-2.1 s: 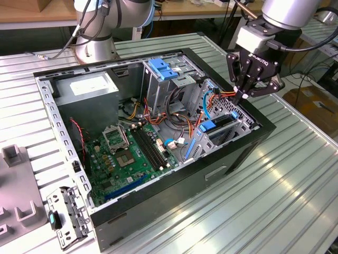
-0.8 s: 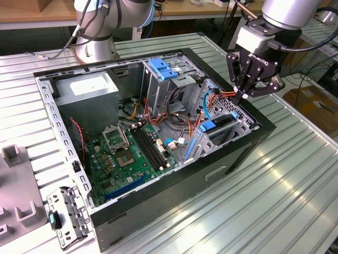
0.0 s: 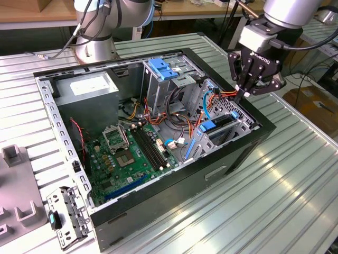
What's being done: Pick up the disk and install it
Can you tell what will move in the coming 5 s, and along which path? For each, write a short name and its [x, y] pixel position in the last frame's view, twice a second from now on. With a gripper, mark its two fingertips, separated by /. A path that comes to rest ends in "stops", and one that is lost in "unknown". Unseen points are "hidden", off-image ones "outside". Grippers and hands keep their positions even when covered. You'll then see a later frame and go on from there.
gripper: [240, 99]/[240, 99] [240, 99]/[240, 99] [240, 99]/[240, 99] [240, 99]/[240, 99] [244, 91]/[244, 91] [241, 87]/[242, 87] stops

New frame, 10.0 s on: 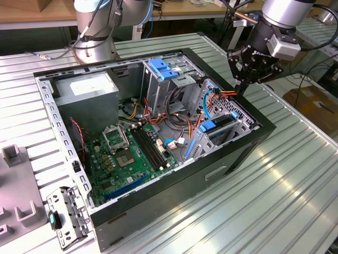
multicolored SATA power cable: [223, 96] [224, 95] [223, 96] [220, 97] [217, 98] stops
gripper: [238, 89]/[241, 89] [239, 88]/[241, 89] [237, 89]/[240, 89] [233, 91]/[235, 91] [230, 92]/[232, 92] [230, 92]/[232, 92] stops

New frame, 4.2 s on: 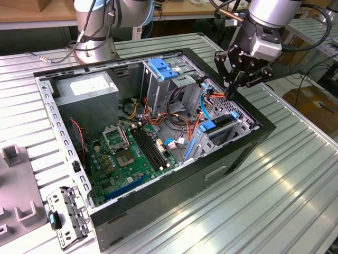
gripper: [228, 93]/[231, 93] [228, 93]/[231, 94] [228, 93]/[230, 94] [228, 94]/[230, 95] [228, 94]/[230, 96] [230, 94]/[232, 95] [228, 95]/[231, 96] [225, 97]/[228, 98] stops

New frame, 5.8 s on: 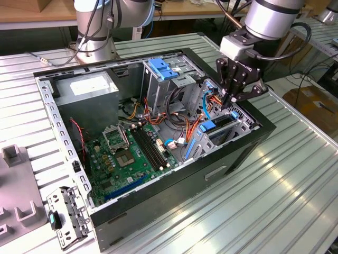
gripper: [226, 102]/[228, 103] [225, 103]/[227, 105] [225, 104]/[227, 105] [225, 104]/[227, 105] [225, 104]/[227, 105] [225, 104]/[227, 105] [225, 104]/[227, 105] [225, 104]/[227, 105] [225, 105]/[227, 106] [226, 106]/[228, 108] [228, 109]/[230, 111]

